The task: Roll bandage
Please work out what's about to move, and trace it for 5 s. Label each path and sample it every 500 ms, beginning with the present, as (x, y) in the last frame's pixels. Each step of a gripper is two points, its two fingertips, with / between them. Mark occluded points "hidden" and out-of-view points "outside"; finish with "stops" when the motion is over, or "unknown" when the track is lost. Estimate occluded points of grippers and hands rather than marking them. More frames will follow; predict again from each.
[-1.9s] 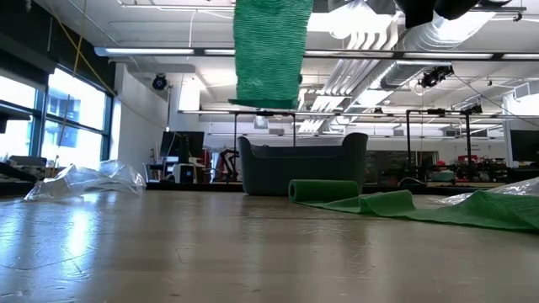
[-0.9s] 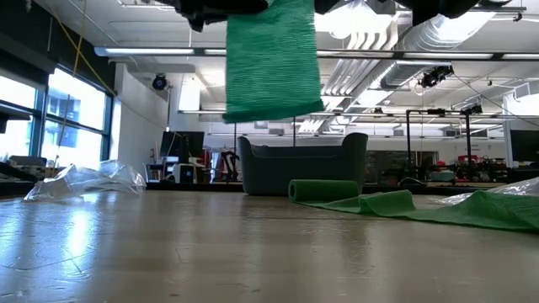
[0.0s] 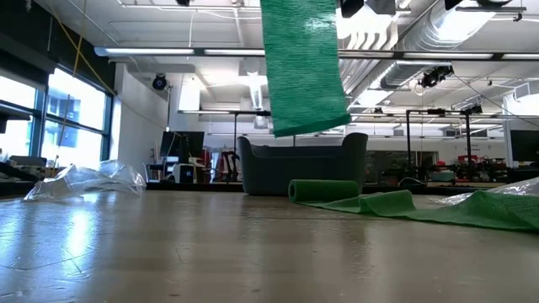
green bandage: (304, 63) (305, 61) (295, 58) (285, 55) (278, 50) (280, 37) (283, 25) (286, 16) (290, 22) (296, 25) (303, 24)
robot's left gripper: outside outside outside outside outside outside outside outside (244, 17)/(244, 17) (269, 38)/(269, 38) (275, 42)/(275, 42)
robot's right gripper: outside outside outside outside outside/(328, 11) (302, 22)/(293, 34) (287, 39)/(287, 40) (294, 7)/(294, 7) outside outside outside

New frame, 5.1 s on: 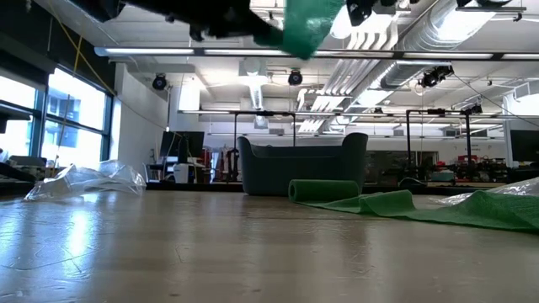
green bandage: (304, 24) (313, 22) (321, 22) (320, 25) (289, 14) (317, 16) (314, 29) (321, 14) (313, 13) (311, 18) (318, 26)
robot's left gripper: (268, 26)/(268, 26) outside outside outside (260, 12)/(260, 12) (290, 9)/(290, 9) (287, 33)/(287, 33) outside (272, 3)/(272, 3) (287, 16)/(287, 16) (291, 28)/(291, 28)
robot's right gripper: outside (334, 3)/(334, 3) (319, 31)/(319, 31) (345, 20)/(345, 20) outside outside outside outside outside outside outside

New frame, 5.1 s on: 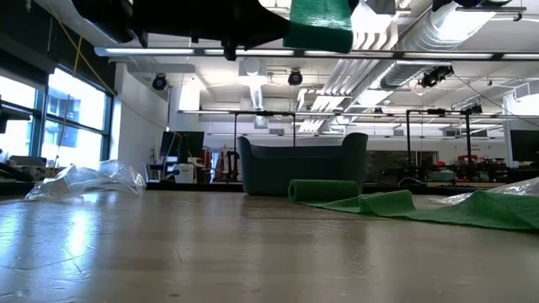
green bandage: (319, 28) (324, 29) (318, 40) (308, 44) (321, 27) (333, 23) (337, 23) (340, 23) (344, 27) (346, 40) (345, 26)
robot's left gripper: (294, 27)/(294, 27) (299, 22)/(299, 22) (299, 24)/(299, 24) (274, 52)/(274, 52) (295, 32)/(295, 32) (306, 24)/(306, 24) (311, 7)/(311, 7) outside outside (311, 4)/(311, 4) outside
robot's right gripper: outside outside (308, 12)/(308, 12) outside outside outside (306, 9)/(306, 9) (317, 45)/(317, 47) (324, 47)/(324, 64) (337, 30)/(329, 52) (366, 35)/(353, 46)

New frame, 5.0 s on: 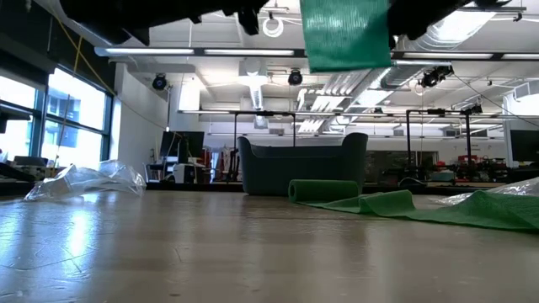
green bandage: (346, 28) (326, 5) (318, 2) (313, 2) (326, 7) (332, 9) (323, 7) (308, 3) (311, 4) (321, 7) (323, 9)
robot's right gripper: (364, 36)/(351, 48) outside outside outside outside outside outside outside outside outside outside

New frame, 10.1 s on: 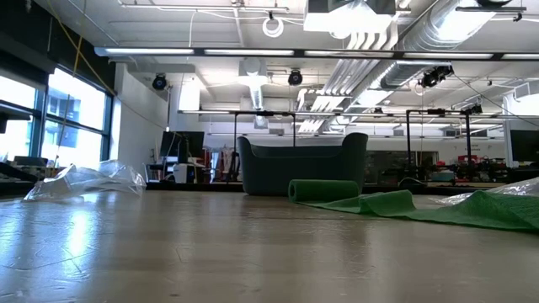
green bandage: hidden hidden (316, 3) (319, 20) hidden hidden hidden hidden hidden hidden (230, 1)
robot's left gripper: outside outside outside (298, 9)/(298, 9) (303, 2)/(303, 2) outside outside outside outside outside outside
robot's right gripper: outside outside outside outside (311, 6)/(315, 18) (384, 2)/(372, 11) outside outside outside outside outside

